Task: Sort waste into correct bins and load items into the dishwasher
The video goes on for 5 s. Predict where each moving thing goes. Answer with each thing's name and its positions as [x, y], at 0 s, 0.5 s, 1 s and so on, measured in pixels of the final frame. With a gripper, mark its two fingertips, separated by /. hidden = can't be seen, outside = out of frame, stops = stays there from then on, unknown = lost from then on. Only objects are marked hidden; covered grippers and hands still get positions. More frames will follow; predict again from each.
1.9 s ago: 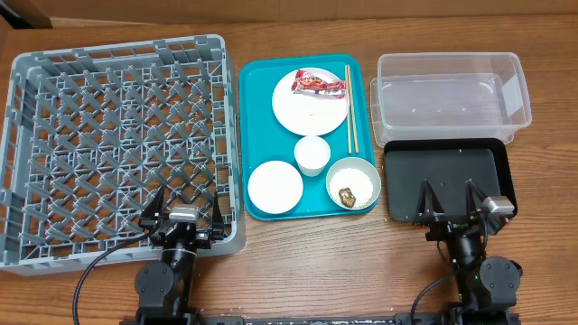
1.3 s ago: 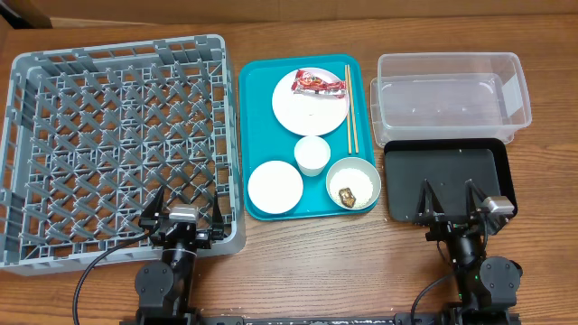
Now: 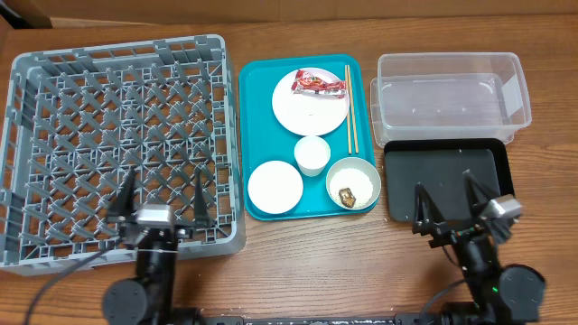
crumpled white napkin: [303, 107] [303, 107] [303, 107] [303, 107] hidden hidden [303, 107] [303, 107] hidden hidden [420, 88]
robot's left gripper: [133, 169]/[194, 171] [111, 123]/[181, 131] [135, 110]/[197, 120] [148, 117]/[203, 126] [154, 117]/[206, 126] stops
robot's right gripper: [419, 184]/[465, 171] [419, 128]/[467, 110] [318, 53]/[361, 41] [282, 89]/[318, 79] [289, 116]/[316, 114] [303, 113]/[303, 113] [294, 65]/[309, 65] [282, 89]/[313, 85] [285, 111]/[306, 106] [308, 80]/[308, 80] [426, 49]/[437, 54]

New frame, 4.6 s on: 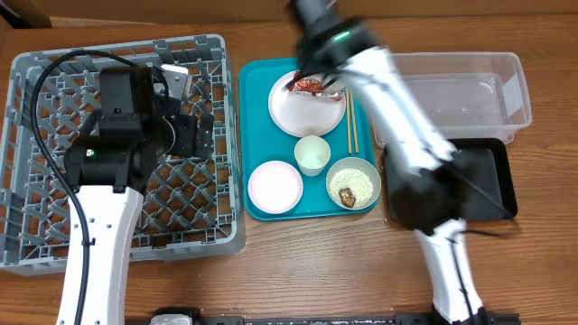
crumpled white napkin: hidden [420, 88] [405, 97] hidden hidden [405, 97] stops
red snack wrapper: [316, 86] [316, 86] [316, 86] [316, 86] [315, 84] [314, 83] [303, 89] [320, 82] [399, 57] [441, 96] [443, 112]
robot's right gripper: [329, 51]/[330, 51] [414, 67]/[430, 74] [359, 24]/[391, 40] [328, 69]/[356, 78] [327, 77]/[352, 84] [321, 88]/[342, 92] [318, 95]/[325, 95] [330, 86]/[330, 86] [456, 54]/[456, 54] [442, 60]/[482, 82] [371, 81]/[405, 92]

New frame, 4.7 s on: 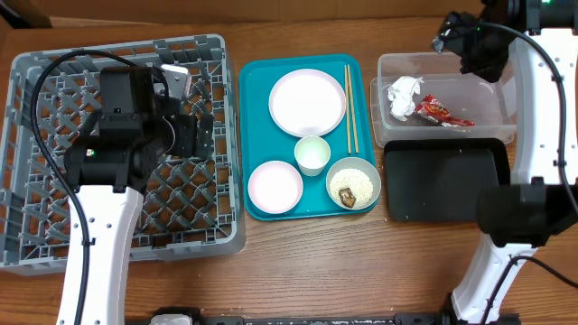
grey bowl: [353, 183] [353, 183] [353, 183] [353, 183] [353, 183] [375, 171] [401, 157] [425, 144] [428, 151] [432, 158] [439, 151]
white rice: [351, 187] [351, 187] [351, 187] [351, 187] [351, 187] [376, 176] [404, 163] [431, 153] [435, 169] [439, 185] [435, 190]
brown food scrap: [347, 197] [347, 197] [347, 197] [348, 198] [348, 199] [371, 187] [399, 173] [425, 162] [437, 176] [449, 191] [453, 197]
robot's right gripper: [430, 50]/[466, 69] [340, 117]/[370, 122] [315, 183]/[342, 178] [324, 199]/[340, 194] [330, 197]/[335, 195] [331, 184]/[331, 184] [342, 175]/[342, 175] [417, 135]/[417, 135] [432, 153]/[432, 153] [445, 160]/[445, 160] [458, 150]/[458, 150]

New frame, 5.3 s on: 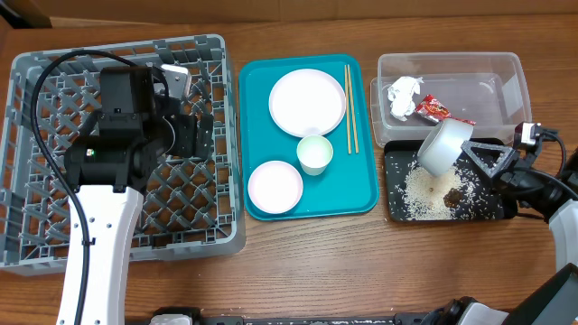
grey bowl: [444, 146] [432, 151] [401, 154] [370, 157] [356, 179] [352, 186] [350, 182] stops
robot's left gripper: [154, 117]/[206, 126] [154, 117]/[206, 126] [154, 117]/[206, 126] [154, 117]/[206, 126] [154, 117]/[206, 126] [154, 117]/[206, 126] [154, 117]/[206, 126] [154, 117]/[206, 126] [154, 117]/[206, 126] [155, 113]/[207, 122] [216, 83]/[259, 93]
robot's right gripper: [461, 146]/[461, 146] [463, 143]/[463, 143] [454, 137]/[454, 137] [379, 151]/[379, 151] [336, 188]/[336, 188] [333, 180]/[334, 180] [317, 184]/[334, 183] [295, 166]/[317, 168] [295, 172]/[315, 176] [361, 132]/[385, 141] [434, 135]/[458, 148]

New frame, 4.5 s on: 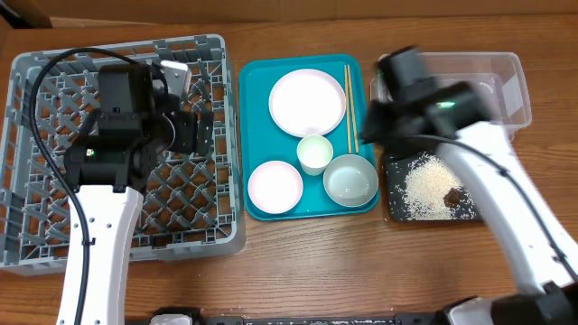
white cup: [314, 154] [314, 154] [314, 154] [314, 154] [314, 154] [315, 154] [317, 149] [322, 131] [306, 88] [285, 86] [274, 86]
robot's left gripper: [156, 110]/[208, 120] [221, 83]/[264, 93] [270, 124]/[299, 126] [282, 134]/[309, 141] [248, 124]/[276, 124] [236, 119]/[266, 117] [235, 119]/[267, 117] [256, 118]/[289, 114] [285, 93]/[287, 87] stops
robot's right gripper: [370, 129]/[394, 139] [434, 135]/[458, 148] [432, 134]/[461, 150] [430, 133]/[462, 150] [367, 118]/[392, 129] [329, 148]/[341, 151] [332, 151]/[333, 151] [342, 129]/[342, 129] [326, 94]/[326, 94] [303, 90]/[303, 90] [290, 92]/[291, 92]

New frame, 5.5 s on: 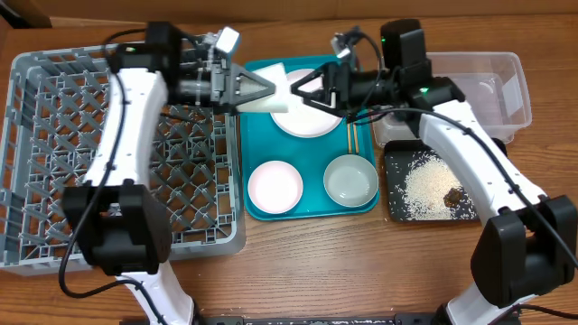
white cup: [263, 88] [189, 106] [197, 174] [199, 211] [202, 217] [207, 220] stops
robot's left gripper: [268, 96]/[272, 88] [177, 113]/[205, 105] [179, 193]/[211, 186] [181, 221]/[211, 214] [186, 219]/[215, 212] [183, 220]/[221, 211] [187, 161]/[228, 154] [247, 135]/[283, 150] [256, 135]/[291, 153] [262, 120]/[292, 146] [271, 137]/[292, 161]
robot's right gripper: [294, 91]/[305, 99] [339, 112]/[360, 126] [347, 122]/[374, 134] [350, 124]/[378, 136] [350, 125]/[378, 137] [351, 126]/[379, 139] [352, 129]/[379, 141] [370, 119]/[404, 129] [371, 123]/[411, 135] stops

